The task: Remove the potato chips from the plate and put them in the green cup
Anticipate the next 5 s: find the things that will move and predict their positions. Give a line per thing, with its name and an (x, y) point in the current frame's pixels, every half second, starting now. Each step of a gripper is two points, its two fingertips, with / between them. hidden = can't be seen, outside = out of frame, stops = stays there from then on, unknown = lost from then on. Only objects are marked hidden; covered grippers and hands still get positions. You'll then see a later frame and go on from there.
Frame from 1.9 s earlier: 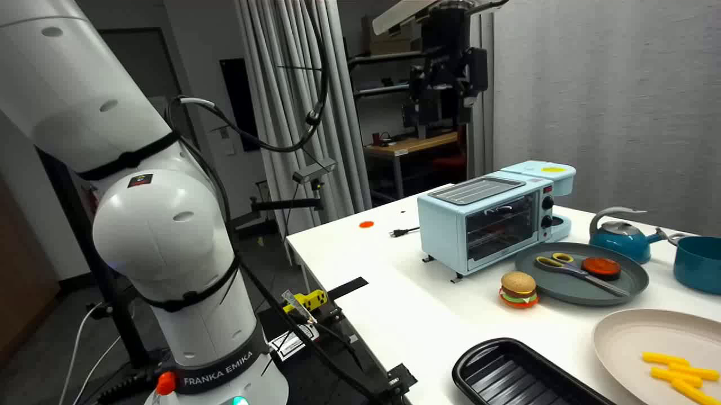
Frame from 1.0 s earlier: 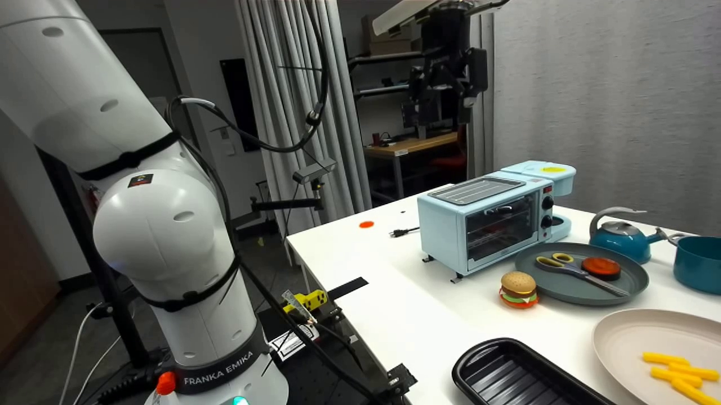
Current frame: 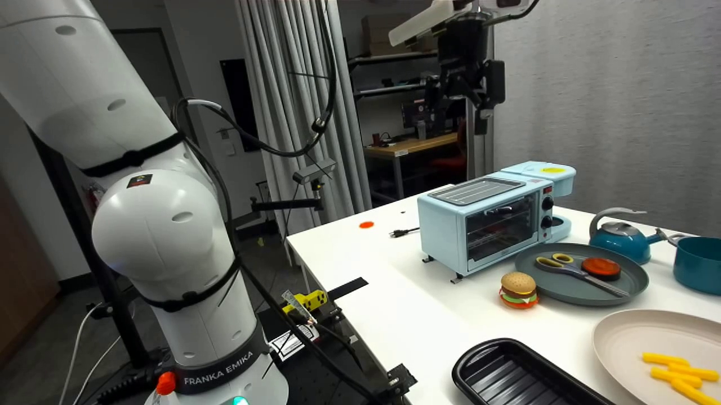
gripper: (480, 133)/(442, 134) (535, 166)/(495, 157) (579, 201)/(542, 183) (597, 211)/(560, 192) (596, 211)/(559, 193) (613, 237)/(576, 215) (638, 278)/(600, 250) (655, 303)/(618, 274) (664, 326)/(627, 294) (678, 358)/(640, 321) (688, 375)/(650, 337)

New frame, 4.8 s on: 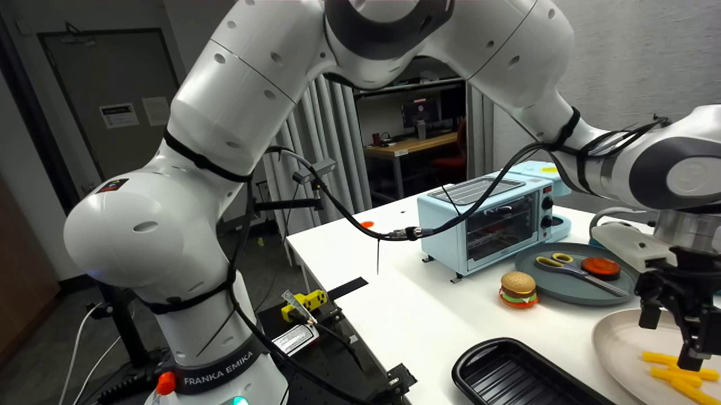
yellow potato chips: (683, 375) (683, 375) (684, 375) (687, 377) (692, 379) (695, 380) (696, 381) (697, 381) (691, 378) (685, 376) (678, 372)
gripper: (686, 368)/(648, 330) (689, 382)/(652, 344) (696, 394)/(659, 354) (702, 402)/(664, 360) outside/(677, 367) outside/(680, 368) outside/(688, 368) outside/(692, 368) outside/(683, 365) outside/(675, 362) (703, 404)/(669, 359)

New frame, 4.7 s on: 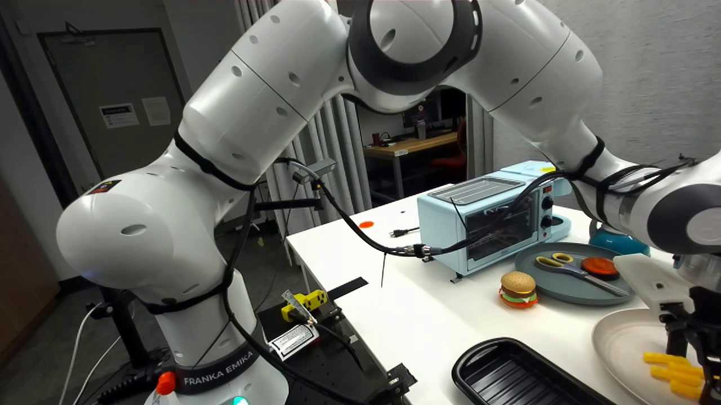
yellow potato chips: (683, 375) (675, 370) (668, 366) (662, 362) (659, 359) (658, 359) (658, 356) (665, 342) (678, 339) (697, 355) (707, 373)
beige plate: (692, 371) (686, 367) (680, 363) (674, 360) stops
gripper: outside/(673, 361) (698, 402)/(666, 357) (686, 392)/(657, 349) (677, 387)/(650, 345) (673, 381)/(652, 348) (671, 375)/(656, 352) (670, 374)/(655, 351) (679, 359)/(662, 336) (690, 351)/(671, 327) outside/(700, 350) outside/(712, 371)

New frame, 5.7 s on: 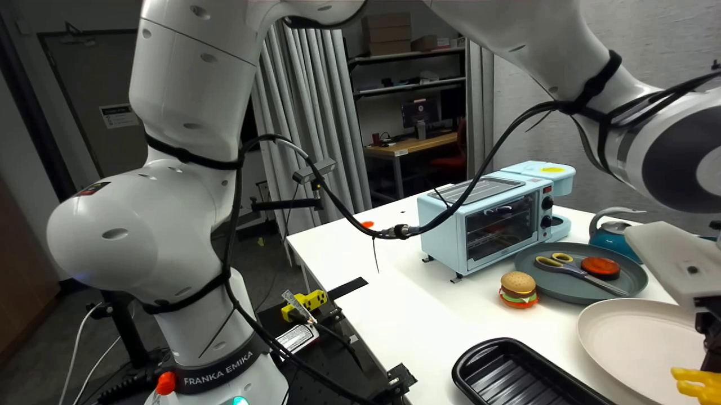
yellow potato chips: (707, 386) (711, 401) hidden hidden hidden hidden hidden hidden hidden hidden hidden
gripper: outside/(714, 382) outside/(719, 400) outside outside outside outside outside outside outside outside outside

